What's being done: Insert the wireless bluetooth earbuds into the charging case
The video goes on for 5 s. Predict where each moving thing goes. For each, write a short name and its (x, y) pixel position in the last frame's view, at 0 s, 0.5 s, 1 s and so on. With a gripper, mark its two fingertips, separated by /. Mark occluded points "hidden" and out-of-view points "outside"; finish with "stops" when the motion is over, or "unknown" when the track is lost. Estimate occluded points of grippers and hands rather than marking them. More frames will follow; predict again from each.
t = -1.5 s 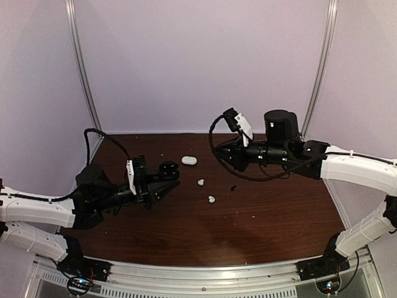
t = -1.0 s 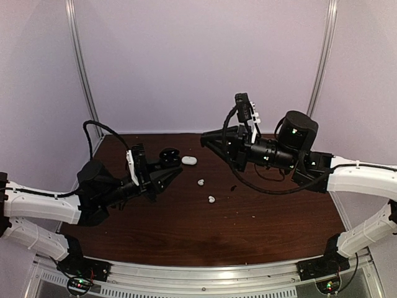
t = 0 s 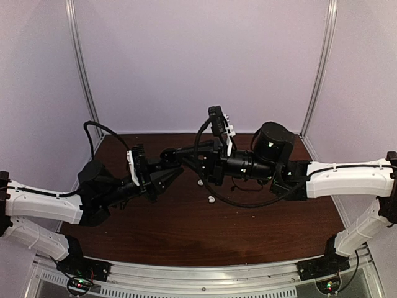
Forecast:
right gripper: (174, 156)/(175, 152) (172, 157)/(172, 153) (169, 158)/(170, 155) (172, 158)/(172, 154) (176, 160)/(182, 149) (202, 143)/(210, 131) (227, 171)/(232, 167) (231, 190)/(232, 186) (235, 192)/(232, 187) (235, 190)/(230, 185) (238, 188)/(233, 184)

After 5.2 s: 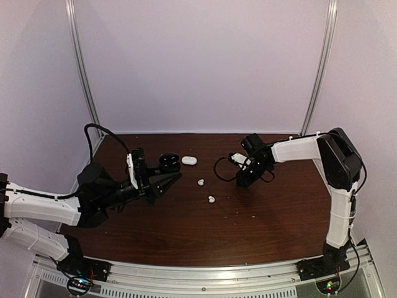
black earbud: hidden hidden hidden hidden (237, 189) (236, 190) (234, 190) (233, 189) (233, 189) (233, 183) (224, 153)
right gripper: (241, 187)/(237, 184) (241, 192)/(237, 189) (238, 197)/(234, 194) (239, 193)/(235, 191) (242, 188)/(238, 186) (239, 191)/(236, 189) (236, 191)/(233, 188) (235, 191)/(231, 188) (234, 191)/(231, 188) (233, 183)/(231, 181) (222, 151)/(221, 148)

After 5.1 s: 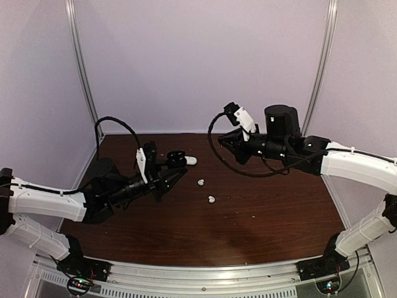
black charging case: (177, 160) (177, 155) (158, 146) (143, 141) (146, 145) (168, 162) (177, 165) (183, 166) (188, 168) (190, 170) (192, 170)
black earbud: (221, 145) (186, 171) hidden (156, 153) (156, 153) (156, 153) (156, 153) hidden hidden hidden hidden
left gripper: (187, 169)/(179, 162) (187, 164)/(178, 159) (169, 154)/(158, 149) (153, 149)/(144, 146) (154, 152)/(146, 148) (175, 173)/(169, 165) (184, 179)/(179, 169) (190, 180)/(186, 170) (196, 181)/(191, 172) (198, 183)/(193, 173) (199, 184)/(194, 174)
right gripper: (219, 142)/(218, 138) (219, 134)/(219, 127) (208, 156)/(217, 148) (195, 165)/(191, 155) (191, 169)/(182, 160) (206, 156)/(209, 143) (203, 172)/(204, 157) (194, 168)/(196, 154) (185, 161)/(190, 151) (189, 160)/(192, 155) (189, 161)/(191, 158)

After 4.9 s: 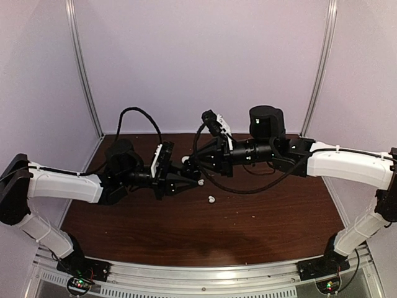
black charging case: (191, 170) (194, 172) (194, 175) (196, 177) (197, 178) (199, 179) (199, 179) (200, 179) (200, 178) (199, 172) (199, 166)
left gripper: (198, 184)/(194, 174) (200, 185)/(195, 176) (201, 188)/(196, 179) (202, 190)/(197, 180) (203, 188)/(198, 179) (205, 188)/(199, 179) (204, 188)/(199, 179) (204, 187)/(199, 179) (204, 187)/(200, 178) (202, 181)/(199, 172) (202, 175)/(199, 167)
right gripper: (189, 160)/(190, 157) (190, 163)/(191, 160) (190, 166)/(191, 163) (191, 170)/(191, 167) (192, 172)/(193, 168) (193, 173)/(194, 170) (193, 173)/(194, 170) (195, 171)/(197, 163) (208, 163)/(213, 140) (220, 172)/(227, 149) (213, 181)/(217, 164)

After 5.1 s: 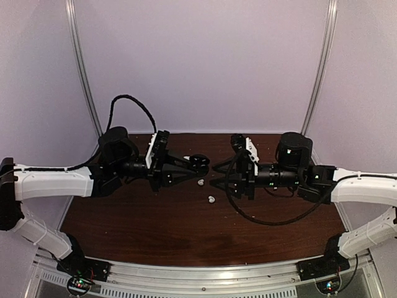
black charging case: (199, 165) (200, 164) (202, 164) (209, 160) (216, 155) (224, 156) (232, 156) (232, 156) (232, 157) (235, 155) (237, 155)
black earbud: hidden hidden hidden hidden hidden hidden (156, 153) hidden hidden hidden (162, 160)
left gripper: (202, 174)/(199, 165) (204, 174)/(200, 165) (204, 174)/(200, 165) (195, 168)/(192, 156) (186, 162)/(184, 147) (172, 159)/(170, 150) (158, 156)/(155, 152) (160, 156)/(155, 154) (162, 158)/(155, 157) (160, 167)/(156, 165) (157, 164)/(155, 161)
right gripper: (210, 183)/(212, 168) (202, 177)/(206, 165) (200, 175)/(204, 167) (204, 169)/(209, 162) (209, 162)/(214, 157) (217, 162)/(222, 157) (225, 162)/(230, 157) (225, 163)/(230, 158) (226, 163)/(230, 158) (228, 161)/(233, 156) (229, 161)/(234, 156)

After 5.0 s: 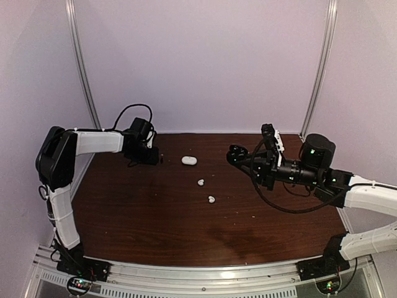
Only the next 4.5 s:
black earbud: (162, 160) (162, 160) (162, 160) hidden hidden (177, 211) stops
left gripper: (156, 164)/(154, 160) (165, 160)/(159, 159) (165, 164)/(161, 163) (166, 172)/(163, 171) (178, 202)/(175, 201) (167, 202)/(174, 197) (159, 220)/(168, 215) (166, 223)/(174, 218) (168, 209)/(173, 206) (166, 200)/(173, 196)

